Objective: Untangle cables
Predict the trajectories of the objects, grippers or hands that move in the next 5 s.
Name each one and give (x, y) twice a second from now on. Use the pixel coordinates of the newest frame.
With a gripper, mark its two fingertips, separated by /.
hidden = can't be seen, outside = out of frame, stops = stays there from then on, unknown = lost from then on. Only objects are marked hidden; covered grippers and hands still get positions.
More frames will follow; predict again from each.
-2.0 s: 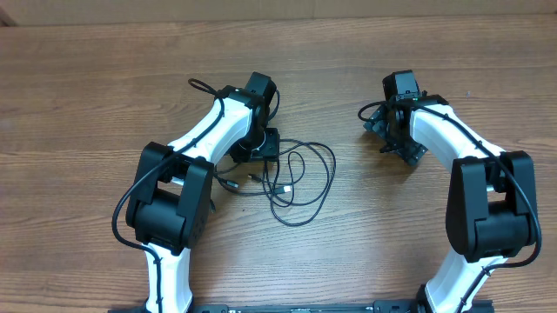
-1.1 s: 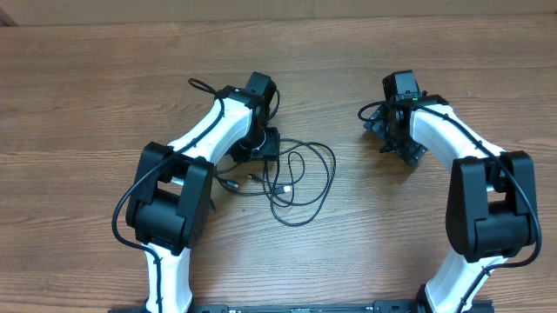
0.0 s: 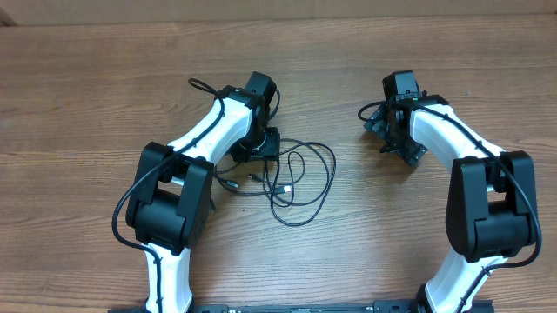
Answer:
robot's left gripper: (253, 159)/(275, 158) (253, 159)/(275, 158) (253, 159)/(275, 158) (253, 159)/(275, 158) (253, 159)/(275, 158) (254, 160)/(276, 159) (251, 159)/(273, 159) (252, 160)/(269, 160) (258, 160)/(267, 159) (268, 159)/(272, 159) (262, 158)/(271, 157)

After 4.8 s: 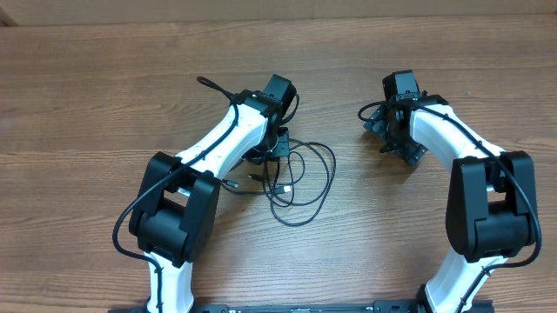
robot's left gripper: (266, 157)/(271, 156) (260, 165)/(269, 164) (257, 182)/(257, 182) (250, 171)/(258, 171) (260, 164)/(261, 164) (256, 181)/(256, 181) (255, 168)/(261, 168) (255, 172)/(262, 172) (254, 166)/(262, 166) (255, 174)/(264, 173) (256, 177)/(266, 177)

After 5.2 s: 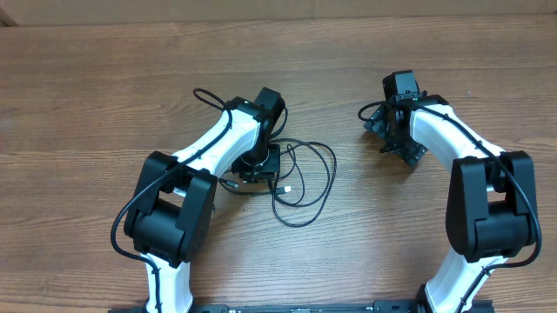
thin black cable: (273, 173) (273, 173) (273, 173) (273, 173) (273, 173) (273, 173) (273, 173) (273, 173) (275, 176) (277, 154) (285, 76)
thick black cable bundle: (275, 173) (275, 173) (275, 173) (275, 173) (275, 173) (275, 173) (275, 173) (275, 173) (275, 175) (276, 171) (270, 154)
robot's left gripper: (255, 177)/(267, 177) (249, 180)/(261, 180) (259, 165)/(269, 164) (267, 156)/(273, 156) (266, 154)/(270, 154) (268, 155)/(271, 155) (268, 162)/(272, 162) (269, 162)/(273, 162) (271, 167)/(271, 167) (280, 117)/(280, 117) (276, 13)/(276, 13)

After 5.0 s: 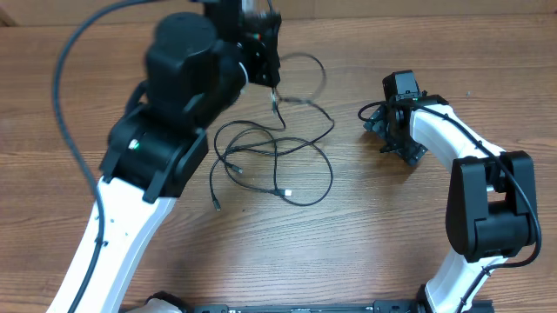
thin black cable: (285, 76) (259, 57) (266, 82) (232, 88) (212, 93) (211, 97) (210, 105) (207, 133) (182, 127) (150, 139) (142, 158)
thick black cable bundle: (270, 154) (266, 152) (269, 162) (268, 161) (269, 163) (273, 169) (275, 174) stops
robot's left gripper: (276, 13)/(276, 13) outside outside outside outside outside (174, 8)/(174, 9) (192, 94)/(192, 94) (131, 33)/(131, 33) (62, 66)/(62, 66) (105, 111)/(105, 111)

